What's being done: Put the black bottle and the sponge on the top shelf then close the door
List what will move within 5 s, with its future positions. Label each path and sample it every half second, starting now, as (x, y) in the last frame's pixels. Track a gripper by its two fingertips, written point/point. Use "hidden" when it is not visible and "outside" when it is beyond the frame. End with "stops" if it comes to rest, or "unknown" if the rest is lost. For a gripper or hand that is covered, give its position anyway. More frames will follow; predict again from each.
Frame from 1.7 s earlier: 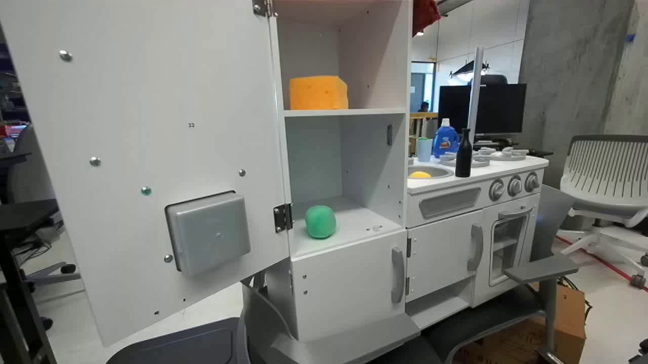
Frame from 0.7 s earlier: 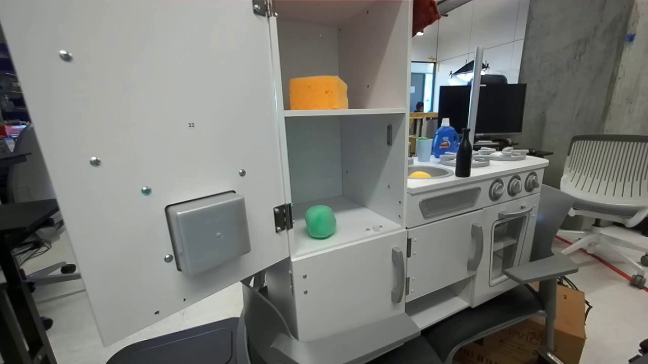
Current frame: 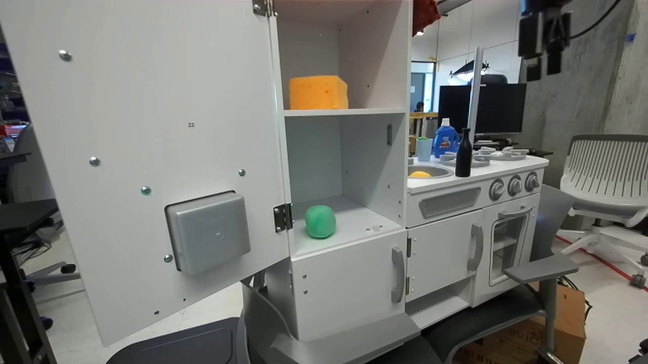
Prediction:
black bottle: (464, 156) (464, 156) (464, 156) (464, 156) (464, 156) (464, 156) (464, 156) (464, 156) (462, 145) (462, 107) (483, 76)
gripper: (554, 73)/(536, 80) (495, 123)/(478, 129) (471, 132)/(455, 136) (475, 136)/(460, 139) (475, 147)/(460, 151) (472, 147)/(458, 151) (472, 148)/(458, 152) (469, 154)/(462, 157) (466, 149)/(461, 150) (462, 104)/(463, 102) (473, 82)/(481, 78)

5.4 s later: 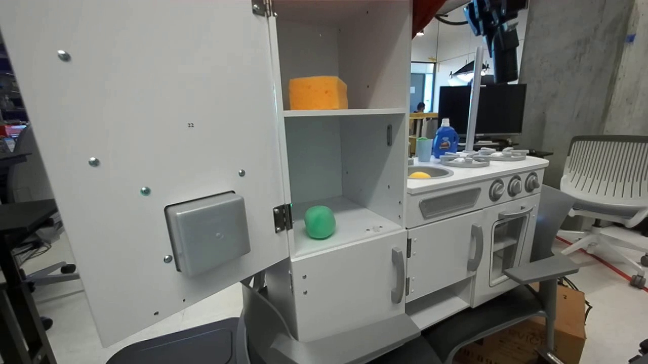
black bottle: (504, 55) (505, 19) (411, 61) (363, 76) (338, 70) (323, 61) (313, 74) (318, 87) (323, 97) stops
red cloth: (424, 10) (425, 10) (423, 10) (418, 12) (412, 13) (413, 14) (415, 16) (416, 19) (416, 21) (419, 23) (422, 24)
gripper: (499, 54)/(511, 49) (498, 15)/(517, 6) (406, 60)/(419, 59) (361, 76)/(366, 83) (337, 65)/(336, 77) (326, 52)/(321, 66) (312, 70)/(305, 84) (311, 74)/(303, 88) (318, 61)/(300, 91) (319, 60)/(298, 90) (309, 54)/(290, 75)

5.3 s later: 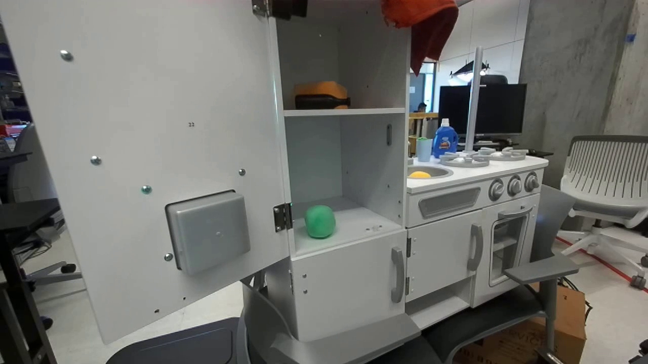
red cloth: (423, 25) (428, 91) (479, 304) hidden hidden hidden hidden hidden hidden hidden hidden
gripper: (300, 16)/(285, 20) outside outside outside (450, 30)/(444, 29) (430, 110)/(423, 112) (425, 155)/(417, 158) (423, 164)/(416, 169) (427, 174)/(421, 180) (424, 179)/(420, 185) (423, 181)/(421, 184)

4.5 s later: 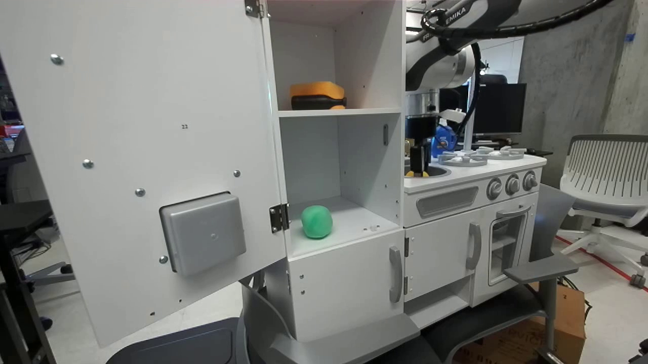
yellow sponge ball: (417, 181) (418, 178) (427, 123) (441, 55) (463, 8) (419, 27) (369, 96) (345, 129) (353, 105) (349, 96) (345, 87)
gripper: (424, 179)/(420, 186) (423, 180)/(421, 183) (432, 125)/(432, 125) (445, 57)/(449, 55) (465, 11)/(473, 5) (428, 17)/(438, 13) (369, 103)/(377, 104) (348, 128)/(353, 133) (357, 103)/(358, 110) (360, 86)/(359, 93) (355, 62)/(354, 69)

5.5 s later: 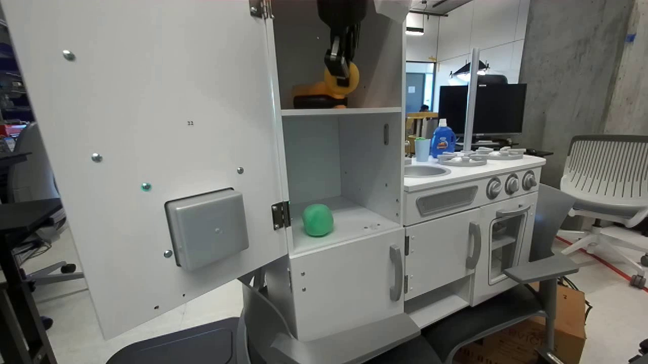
yellow sponge ball: (341, 78) (351, 84) (364, 88) (376, 92) stops
white toy fridge door: (159, 141) (159, 141) (158, 142) (158, 143) (158, 143) (158, 143) (158, 143) (158, 143) (158, 143) (159, 143) (174, 149)
gripper: (346, 74)/(343, 83) (346, 65)/(338, 91) (345, 62)/(338, 91) (331, 61)/(330, 84) (310, 30)/(324, 34) outside outside outside outside outside outside

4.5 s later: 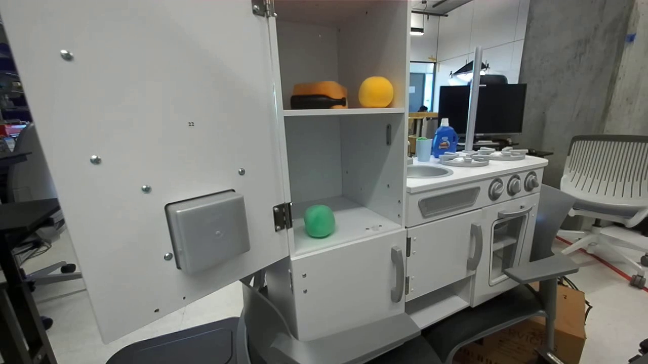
white toy fridge door: (158, 143) (173, 149) (188, 155) (273, 160) (341, 159) (354, 152) (370, 145) (374, 136) (371, 128) (365, 121) (357, 117)

